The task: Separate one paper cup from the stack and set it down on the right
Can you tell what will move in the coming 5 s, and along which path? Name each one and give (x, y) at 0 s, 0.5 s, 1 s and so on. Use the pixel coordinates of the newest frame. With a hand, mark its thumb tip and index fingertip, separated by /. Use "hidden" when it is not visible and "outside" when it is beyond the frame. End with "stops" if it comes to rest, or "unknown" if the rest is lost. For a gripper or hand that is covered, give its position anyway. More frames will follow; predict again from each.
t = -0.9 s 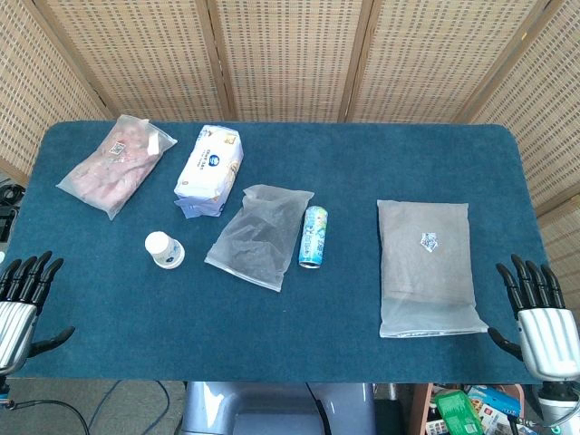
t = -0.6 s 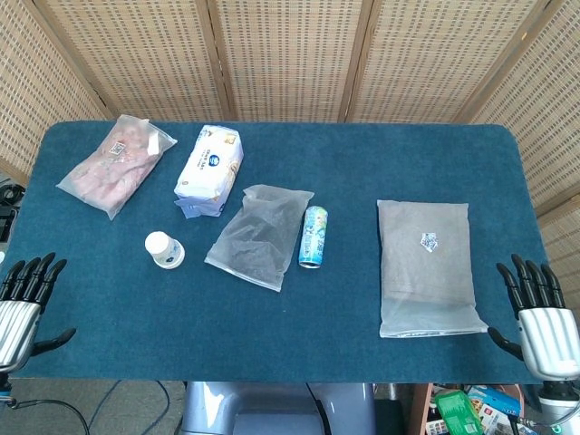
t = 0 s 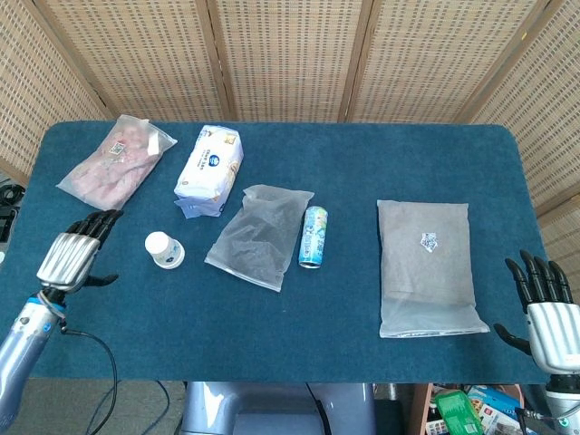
white paper cup with flower print: (164, 249) (164, 249) (166, 247) (166, 243) (200, 235) (285, 245) (315, 248) (334, 250) stops
stack of white paper cups: (166, 251) (166, 251) (168, 249) (169, 245) (204, 237) (290, 247) (321, 250) (340, 252) stops
left robot hand: (118, 276)/(122, 212) (160, 260)/(170, 216) (161, 260)/(168, 227) (165, 256)/(164, 225) (194, 247)/(190, 216) (278, 256)/(278, 224) (309, 258)/(309, 225) (328, 259)/(328, 226) stops
right robot hand: (496, 325)/(507, 260) (499, 324)/(512, 259) (498, 324)/(512, 259) (495, 324)/(506, 259) (474, 303)/(469, 238) (445, 274)/(431, 216) (400, 271)/(384, 233) (369, 267)/(355, 244) (365, 264)/(355, 247) (365, 264)/(355, 248) (362, 266)/(352, 251)

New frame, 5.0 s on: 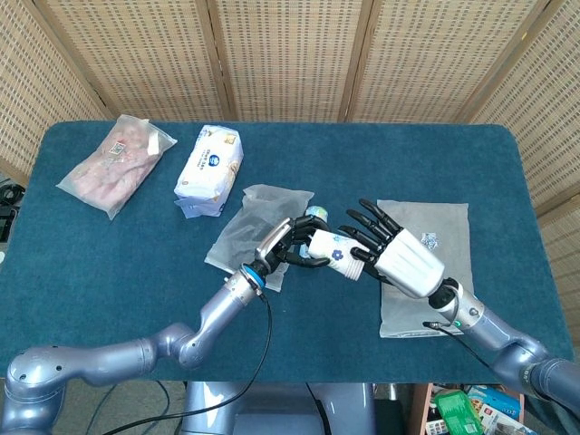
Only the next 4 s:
white paper cup with flower print: (334, 253) (334, 252) (334, 252) (311, 237) (259, 219) (184, 224) (150, 240) (154, 250) (154, 250)
stack of white paper cups: (339, 255) (339, 254) (340, 254) (357, 261) (377, 263) (378, 279) hidden (374, 302) (363, 324)
left robot hand: (329, 262)/(329, 228) (328, 261)/(328, 228) (329, 261)/(329, 228) (305, 246)/(303, 216) (254, 230)/(254, 199) (180, 237)/(182, 204) (147, 252)/(151, 220) (142, 257)/(144, 194) (95, 273)/(77, 205)
right robot hand: (362, 266)/(352, 251) (359, 266)/(347, 252) (359, 266)/(346, 253) (374, 272)/(363, 257) (386, 274)/(377, 259) (375, 287)/(364, 278) (361, 297)/(345, 286) (365, 288)/(332, 255) (461, 288)/(458, 230)

